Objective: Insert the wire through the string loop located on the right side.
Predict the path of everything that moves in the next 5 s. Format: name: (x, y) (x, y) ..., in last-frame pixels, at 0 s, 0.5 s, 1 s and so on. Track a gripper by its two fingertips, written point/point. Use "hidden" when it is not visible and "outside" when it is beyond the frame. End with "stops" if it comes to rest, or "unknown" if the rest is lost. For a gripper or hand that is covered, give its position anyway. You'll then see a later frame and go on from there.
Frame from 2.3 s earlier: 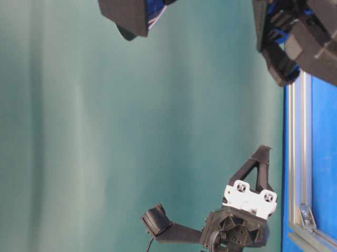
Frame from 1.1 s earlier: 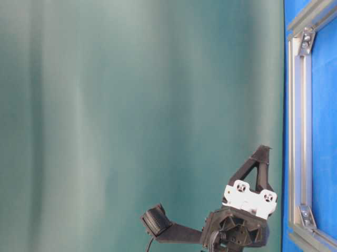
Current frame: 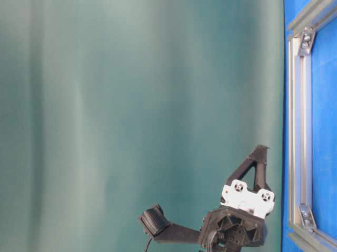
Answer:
left gripper: (264, 146)/(263, 146) (264, 145)/(262, 145) (264, 145)/(262, 145) (264, 145)/(262, 145) (264, 145)/(262, 145) (262, 144)/(261, 144) (262, 144)/(261, 144) (266, 141)/(264, 141) (277, 133)/(275, 133) (312, 129)/(307, 128) (335, 134)/(329, 132)

